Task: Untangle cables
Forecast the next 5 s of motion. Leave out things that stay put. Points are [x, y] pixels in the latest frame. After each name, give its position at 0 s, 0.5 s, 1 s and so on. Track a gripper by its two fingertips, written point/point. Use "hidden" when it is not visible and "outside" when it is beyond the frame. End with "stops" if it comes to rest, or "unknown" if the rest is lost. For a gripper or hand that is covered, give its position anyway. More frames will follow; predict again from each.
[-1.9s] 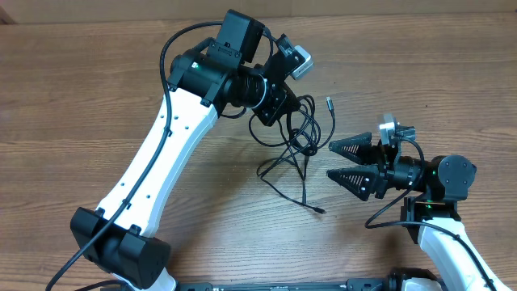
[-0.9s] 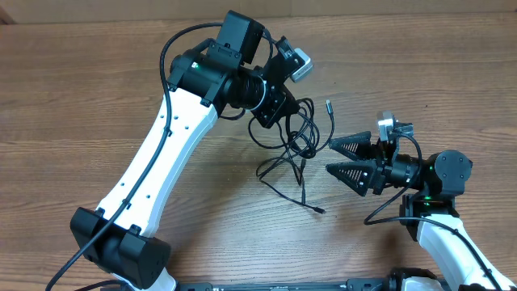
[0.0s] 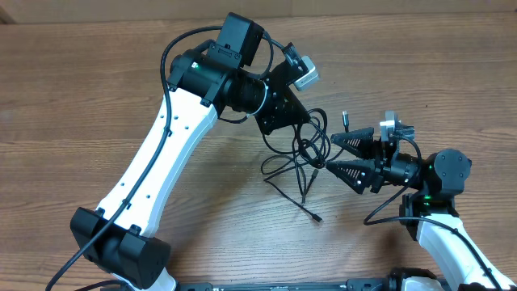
tangled black cables: [305, 155] [311, 153] [315, 151] [316, 151] [314, 150] [312, 149] [312, 145] [309, 142] [307, 136] [301, 134] [286, 131]
robot's left gripper: [307, 118]/[307, 118] [313, 117]/[313, 118] [318, 117]/[318, 117] [316, 109]/[316, 109] [293, 97]/[294, 98] [287, 102]/[287, 102] [285, 101]/[286, 102] [287, 93]/[287, 94] [277, 88]/[277, 88] [278, 88]/[278, 88] [288, 92]/[289, 92]
robot's right gripper: [329, 163]/[333, 138] [329, 153]/[333, 139] [331, 147]/[331, 144] [330, 150]/[330, 150] [332, 159]/[332, 159] [334, 153]/[334, 153] [336, 149]/[336, 149] [333, 147]/[333, 147] [333, 152]/[333, 152] [334, 149]/[334, 140] [332, 144]/[335, 133]

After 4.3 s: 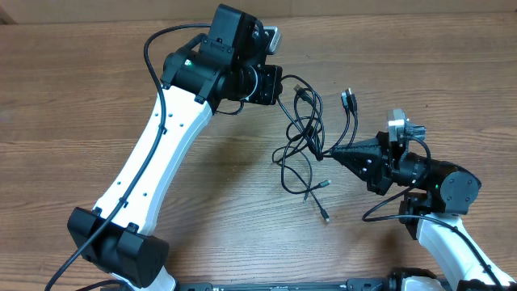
tangled black cables: [309, 136] [288, 131] [292, 134] [303, 143] [308, 147] [308, 148] [309, 149] [308, 147] [307, 146] [304, 148] [282, 137]
robot's left gripper: [278, 88]/[278, 88] [285, 90]/[285, 90] [294, 98]/[294, 98] [311, 109]/[311, 109] [321, 115]/[321, 115] [326, 116]/[326, 116] [327, 117]/[327, 117] [328, 116]/[328, 116] [321, 109]/[321, 109] [292, 92]/[292, 92] [274, 84]/[274, 84]
robot's right gripper: [334, 149]/[334, 149] [332, 145]/[334, 135] [332, 145]/[337, 130] [331, 143]/[338, 130] [332, 139]/[336, 132] [334, 135]/[334, 135] [331, 141]/[338, 129] [334, 135]/[334, 135] [330, 144]/[330, 144] [327, 163]/[327, 163] [327, 166]/[327, 166]

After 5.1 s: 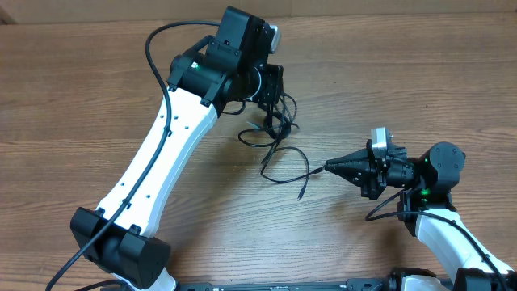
tangled black cables: [277, 135] [285, 142] [294, 149] [301, 156] [299, 158] [294, 161] [285, 141] [285, 143] [278, 167] stops
robot's left gripper: [276, 87]/[276, 87] [302, 118]/[302, 118] [311, 124]/[312, 124] [312, 114]/[312, 114] [282, 102]/[282, 102] [275, 101]/[275, 101] [274, 96]/[274, 96] [276, 100]/[276, 100] [221, 127]/[264, 115] [226, 125]/[265, 120] [258, 132]/[281, 152]
robot's right gripper: [327, 164]/[327, 164] [326, 158]/[330, 143] [328, 149]/[329, 146] [326, 161]/[326, 161] [325, 171]/[325, 171] [324, 176]/[324, 176] [317, 186]/[317, 186] [312, 179]/[312, 174] [311, 177]/[313, 165] [311, 173]/[315, 161] [311, 170]/[316, 158]

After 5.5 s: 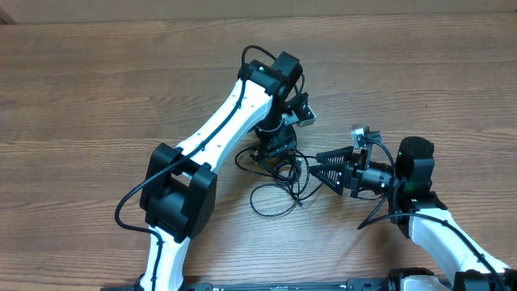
robot's left gripper: [270, 131]/[283, 155] [275, 131]/[285, 153] [274, 130]/[283, 153] [275, 138]/[284, 159] [277, 147]/[282, 158] [276, 150]/[280, 162] [277, 147]/[282, 159] [277, 148]/[281, 160] [265, 145]/[271, 161] [270, 146]/[276, 165] [271, 144]/[274, 164]

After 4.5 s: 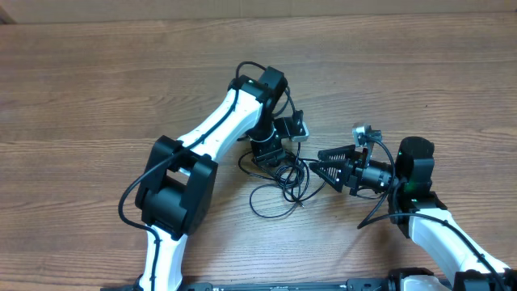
tangled black cables: [284, 175] [284, 175] [284, 175] [282, 177] [280, 165] [291, 157] [300, 169] stops
robot's left gripper: [270, 146]/[276, 165] [271, 144]/[274, 164] [272, 147]/[275, 163] [274, 154]/[274, 155] [277, 146]/[277, 146] [306, 120]/[306, 120] [335, 128]/[335, 128] [320, 122]/[320, 122] [278, 108]/[296, 107] [268, 108]/[306, 106] [268, 108]/[306, 106]
robot's right gripper: [312, 166]/[318, 155] [312, 165]/[318, 155] [312, 165]/[318, 155] [312, 165]/[318, 155] [312, 165]/[318, 155] [312, 165]/[318, 155] [312, 165]/[318, 155] [313, 164]/[320, 154] [317, 158]/[337, 139] [319, 157]/[339, 136] [309, 158]/[326, 136]

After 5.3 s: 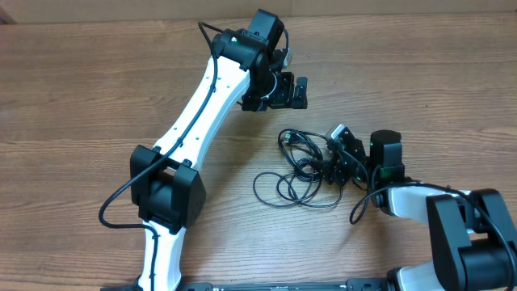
tangled black cables: [301, 170] [303, 169] [303, 169] [303, 170] [302, 170] [303, 174] [304, 178] [305, 180] stops
robot's left gripper: [268, 108]/[306, 106] [268, 108]/[306, 106] [268, 108]/[306, 106] [268, 108]/[306, 106] [268, 108]/[306, 106] [268, 108]/[306, 106] [268, 108]/[306, 106] [272, 99]/[310, 97] [274, 111]/[310, 110] [282, 128]/[314, 143] [283, 119]/[314, 137]
robot's right gripper: [310, 161]/[325, 143] [318, 152]/[318, 152] [309, 161]/[326, 142] [307, 156]/[325, 137] [303, 156]/[314, 144] [310, 150]/[310, 150] [317, 148]/[317, 148] [329, 148]/[329, 148] [334, 146]/[334, 146] [333, 160]/[346, 154] [328, 173]/[339, 168]

